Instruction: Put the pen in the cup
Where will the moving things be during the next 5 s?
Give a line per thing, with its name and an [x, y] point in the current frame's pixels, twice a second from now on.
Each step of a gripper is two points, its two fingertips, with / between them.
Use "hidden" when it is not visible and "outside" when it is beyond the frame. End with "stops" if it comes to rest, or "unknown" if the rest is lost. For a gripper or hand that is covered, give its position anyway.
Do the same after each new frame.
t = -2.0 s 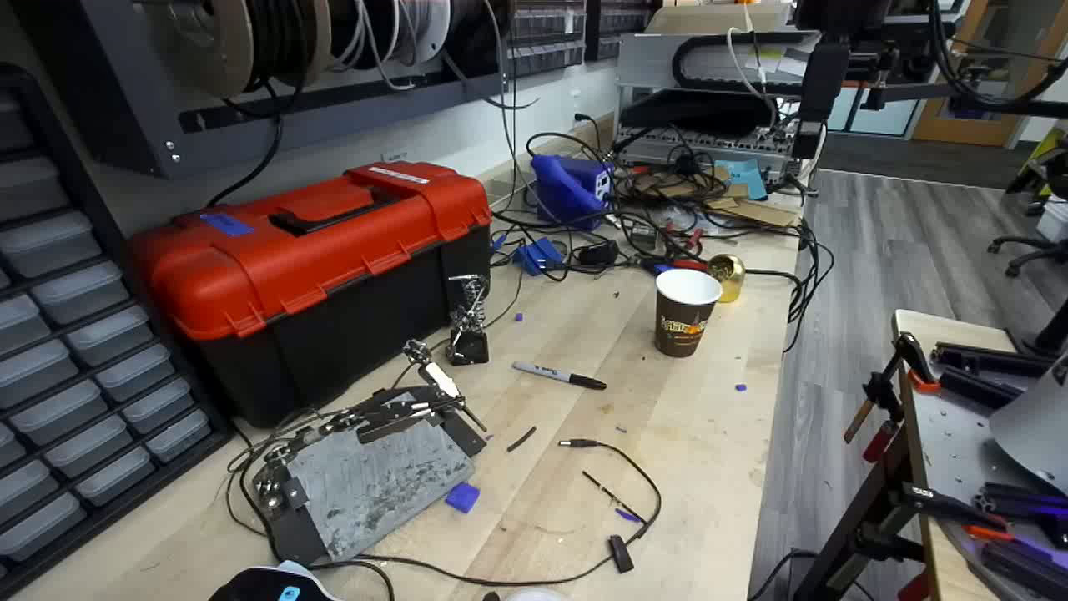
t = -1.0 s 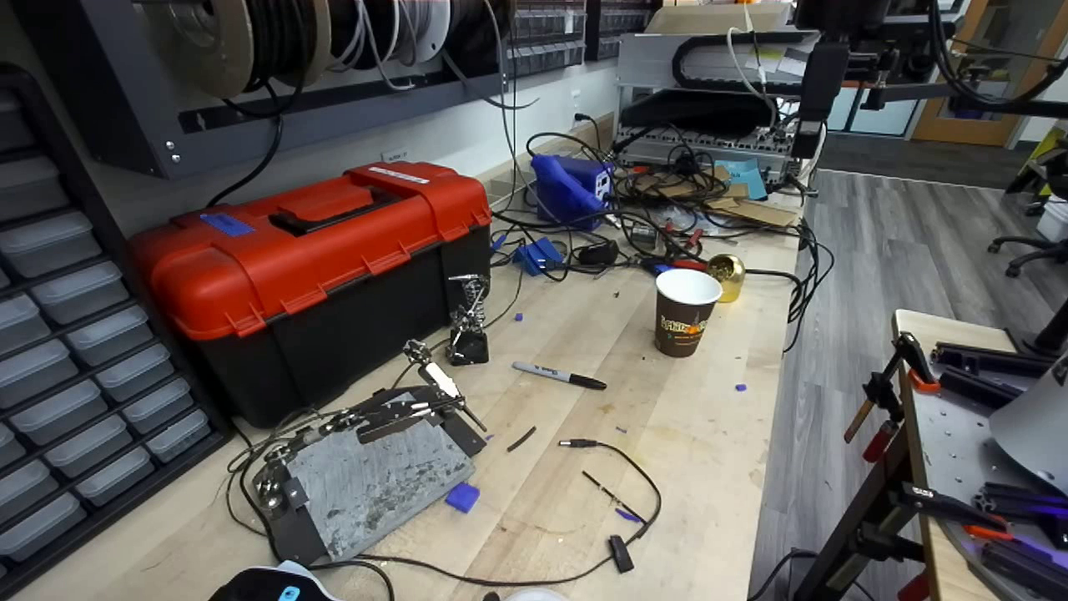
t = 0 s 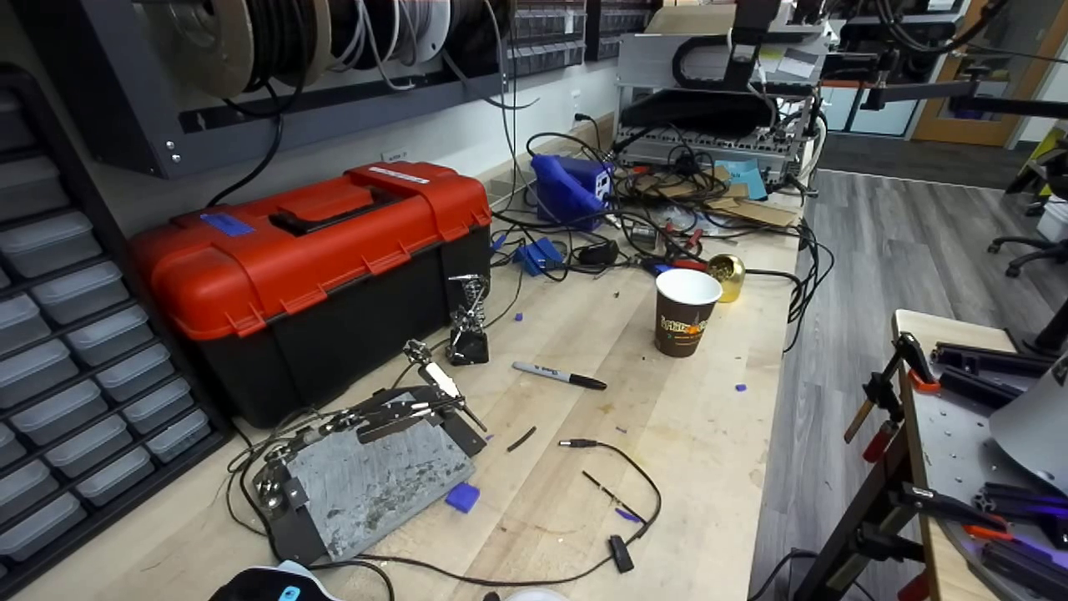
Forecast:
gripper: [740, 77]/[733, 89] [680, 88]/[667, 98] [631, 121]/[605, 131] [601, 154]/[568, 167] [595, 181]/[561, 197] [595, 185]/[561, 202] [586, 259]/[554, 285] [575, 301]/[544, 329] [571, 327]/[541, 357] stops

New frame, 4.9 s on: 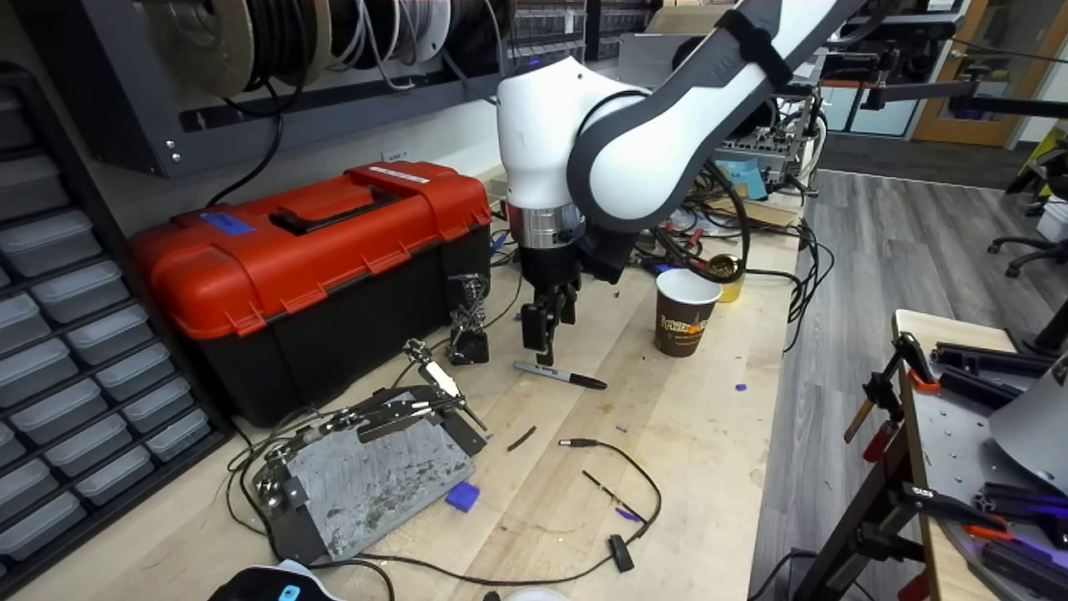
grey marker pen with black cap: [559, 376] [559, 376] [559, 376] [559, 376] [559, 376] [559, 376] [563, 376] [574, 378] [587, 379] [603, 346] [621, 313]
gripper: [567, 323]/[546, 361] [564, 325]/[547, 365] [559, 325]/[544, 365] [554, 328]/[542, 369] [558, 338]/[548, 378] [551, 348]/[542, 384] [552, 368]/[548, 382] [555, 370]/[554, 371] [574, 376]/[573, 377] [586, 349]/[585, 350] [610, 311]/[610, 311]

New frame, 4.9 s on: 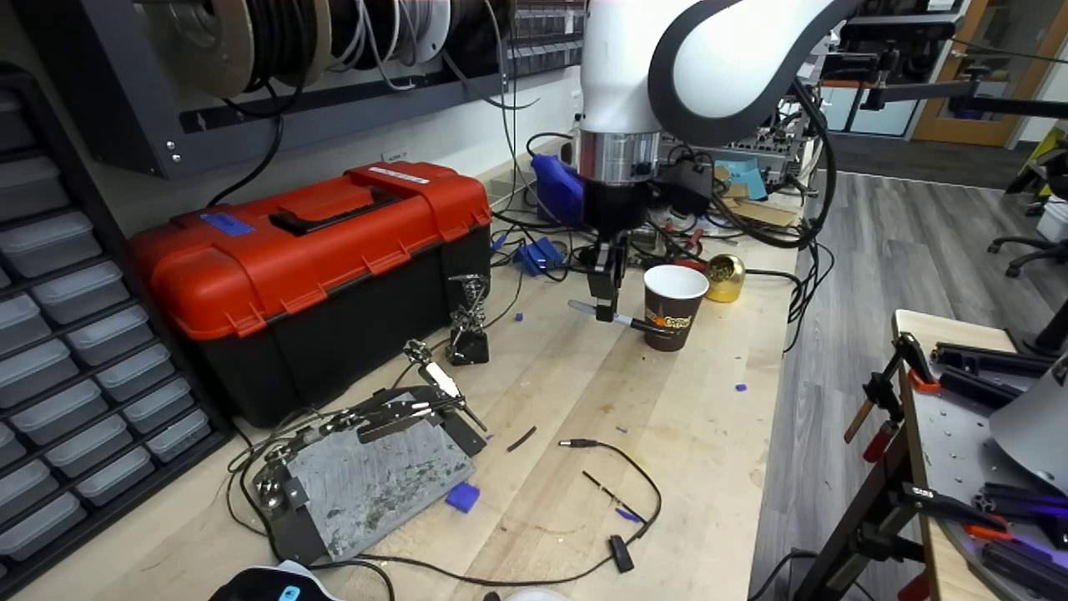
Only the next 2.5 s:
grey marker pen with black cap: [617, 317] [647, 282] [644, 256] [632, 241] [638, 243] [650, 256]
gripper: [606, 315]/[605, 316] [637, 277]/[637, 278] [629, 244]/[629, 244] [622, 233]/[621, 233] [632, 234]/[631, 235] [644, 245]/[644, 245]

